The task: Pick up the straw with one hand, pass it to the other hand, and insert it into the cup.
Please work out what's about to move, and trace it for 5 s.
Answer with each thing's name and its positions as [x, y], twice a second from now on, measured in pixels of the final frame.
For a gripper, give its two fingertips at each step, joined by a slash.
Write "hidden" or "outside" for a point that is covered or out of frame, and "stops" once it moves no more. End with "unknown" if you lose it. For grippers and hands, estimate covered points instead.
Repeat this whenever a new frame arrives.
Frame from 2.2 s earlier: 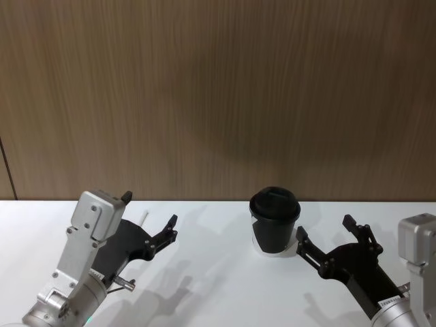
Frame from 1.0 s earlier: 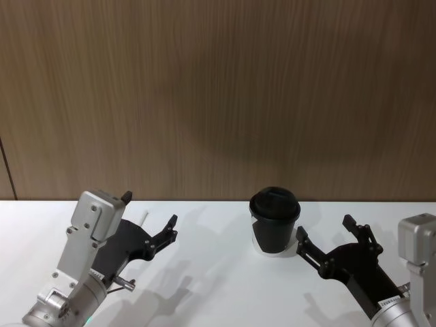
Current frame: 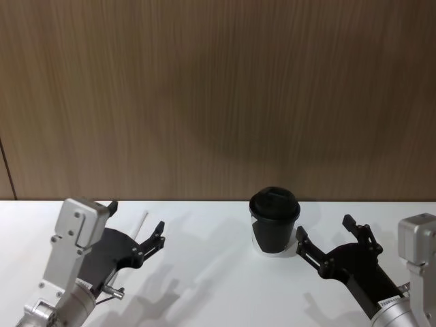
robot's left gripper: [116, 203]/[161, 224] [92, 223]/[137, 240] [76, 243]/[121, 256] [73, 254]/[118, 266] [73, 260]/[118, 270] [75, 264]/[119, 274] [78, 261]/[121, 272] [78, 263]/[121, 272] [77, 264]/[120, 273] [79, 265]/[122, 274] [81, 265]/[123, 274]

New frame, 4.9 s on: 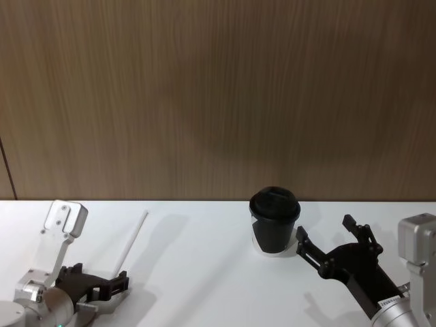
robot's left gripper: [81, 265]/[123, 274] [81, 265]/[123, 274] [81, 266]/[122, 274] [83, 267]/[120, 274] [85, 267]/[117, 274] [87, 268]/[115, 274] [89, 269]/[113, 273] [91, 269]/[111, 273] [93, 270]/[109, 273] [95, 270]/[106, 273] [96, 271]/[104, 272]

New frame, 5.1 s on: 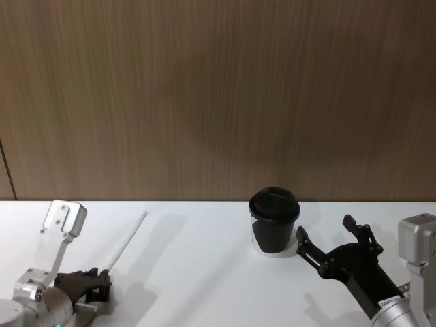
white straw: [120, 251] [119, 250] [121, 250] [128, 231] [136, 212] [148, 197] [169, 190] [192, 186] [206, 184] [209, 183] [210, 183]
robot's left gripper: [96, 271]/[104, 272] [99, 272]/[100, 272] [100, 271]/[101, 272] [108, 258]/[109, 258] [106, 240]/[107, 241] [107, 232]/[108, 233] [129, 225]/[130, 226] [153, 220]/[154, 221] [162, 218]/[163, 219] [165, 218]/[166, 219] [166, 218]/[167, 219]
robot's right gripper: [302, 229]/[347, 217] [302, 229]/[347, 217] [302, 229]/[347, 217] [302, 229]/[347, 217] [302, 229]/[347, 217] [302, 229]/[347, 217] [302, 229]/[347, 217] [302, 229]/[347, 217] [302, 229]/[347, 217] [299, 222]/[343, 212] [291, 212]/[332, 209]

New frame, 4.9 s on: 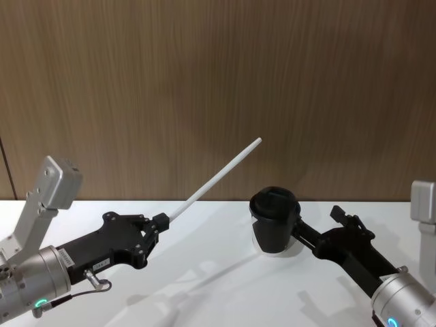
robot's right gripper: [294, 214]/[335, 209] [282, 208]/[318, 212] [265, 201]/[295, 211] [255, 206]/[283, 211] [250, 203]/[276, 205] [248, 181]/[276, 188] [242, 172]/[271, 182] [234, 170]/[263, 180] [224, 162]/[254, 173] [217, 157]/[246, 169] [211, 153]/[241, 165]

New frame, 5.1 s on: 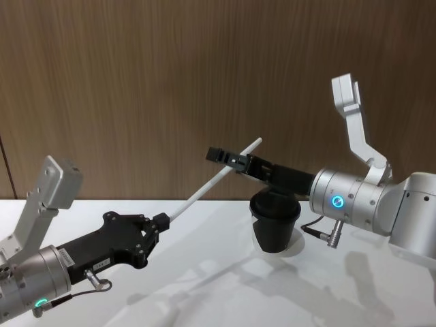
white straw: [211, 183] [211, 183] [211, 182] [212, 182] [215, 186] [221, 187] [241, 184] [264, 175] [281, 164] [291, 154] [294, 146]
robot's left gripper: [166, 217]/[167, 218] [166, 217]/[167, 218] [166, 217]/[167, 218] [166, 217]/[167, 218] [165, 215]/[170, 220] [161, 207]/[180, 226] [154, 202]/[185, 233] stops
robot's right gripper: [211, 152]/[240, 165] [212, 153]/[236, 163] [220, 156]/[230, 160] [226, 158]/[228, 159] [228, 158]/[229, 158] [231, 159]/[233, 159] [246, 157]/[247, 157] [267, 150]/[268, 150] [280, 140]/[281, 139] [291, 128]/[292, 127] [293, 123]/[294, 122]

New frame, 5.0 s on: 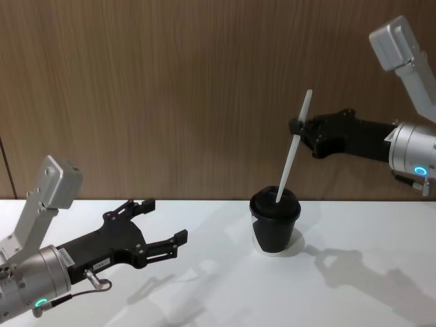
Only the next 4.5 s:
white straw: [294, 146] [290, 148] [286, 150] [284, 151] [284, 149] [283, 145] [284, 145] [286, 147] [287, 149] [287, 151]
robot's right gripper: [293, 123]/[294, 122] [289, 126]/[290, 125] [286, 128]/[287, 127] [283, 128]/[285, 127] [283, 128]/[285, 127] [284, 120]/[285, 120] [285, 120]/[286, 119] [287, 123]/[289, 122] [288, 124]/[289, 124] [287, 127]/[289, 127]

